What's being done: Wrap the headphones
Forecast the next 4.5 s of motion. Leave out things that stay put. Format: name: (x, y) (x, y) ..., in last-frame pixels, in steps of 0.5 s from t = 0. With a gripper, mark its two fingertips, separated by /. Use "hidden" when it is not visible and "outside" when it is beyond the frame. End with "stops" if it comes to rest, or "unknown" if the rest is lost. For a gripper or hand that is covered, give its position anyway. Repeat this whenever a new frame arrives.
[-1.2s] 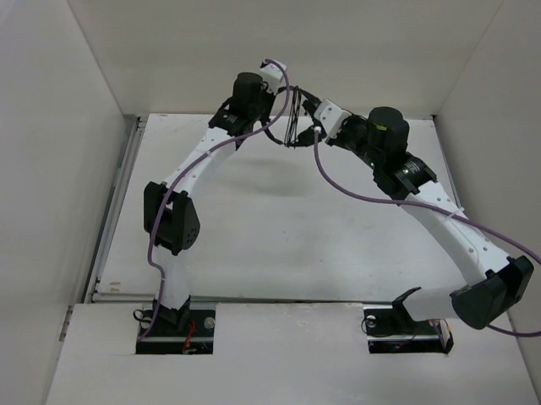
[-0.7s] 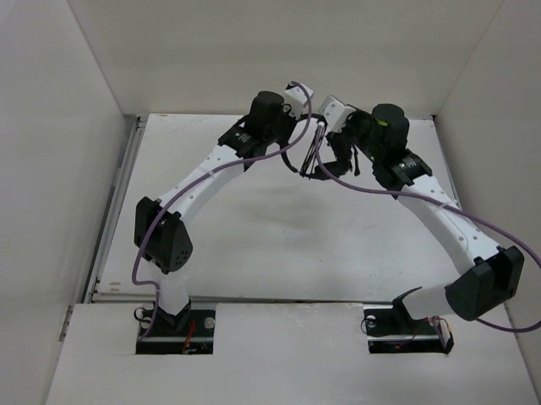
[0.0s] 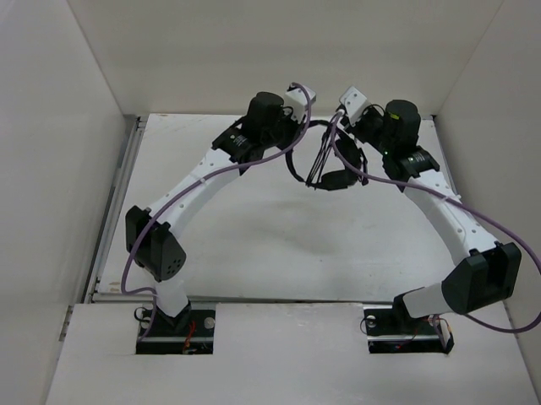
black wired headphones: (326, 156) (313, 161) (302, 169) (297, 180) (288, 180) (286, 177) stops
robot's left gripper: (297, 133)/(299, 135) (280, 134)/(282, 135) (269, 162)/(272, 163) (267, 171)/(270, 172) (260, 177)/(263, 177) (250, 168)/(266, 171) (254, 167)/(272, 170) (177, 125)/(211, 136) (101, 191)/(138, 183) (87, 210)/(122, 198)
robot's right gripper: (347, 116)/(353, 109) (350, 127)/(357, 120) (366, 146)/(373, 140) (369, 148)/(377, 143) (374, 155)/(381, 150) (377, 155)/(385, 150) (377, 161)/(384, 156) (396, 162)/(410, 159) (436, 174)/(471, 180) (454, 182)/(496, 193)

